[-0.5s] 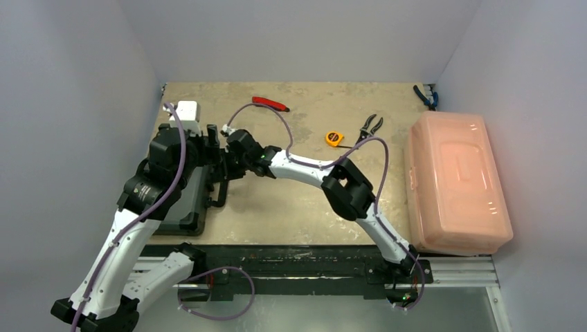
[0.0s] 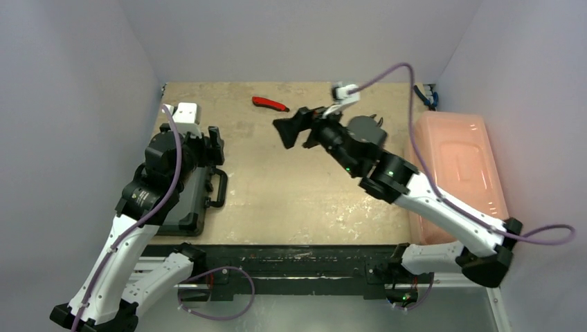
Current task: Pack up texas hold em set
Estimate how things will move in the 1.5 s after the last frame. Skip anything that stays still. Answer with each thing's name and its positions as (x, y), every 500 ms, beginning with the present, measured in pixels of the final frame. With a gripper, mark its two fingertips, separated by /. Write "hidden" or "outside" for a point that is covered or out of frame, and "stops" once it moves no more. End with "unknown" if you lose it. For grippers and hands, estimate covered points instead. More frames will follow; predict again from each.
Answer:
robot's right gripper: (273, 121)/(302, 113) (309, 136)/(339, 131) (318, 135)/(348, 131) (317, 136)/(348, 132)

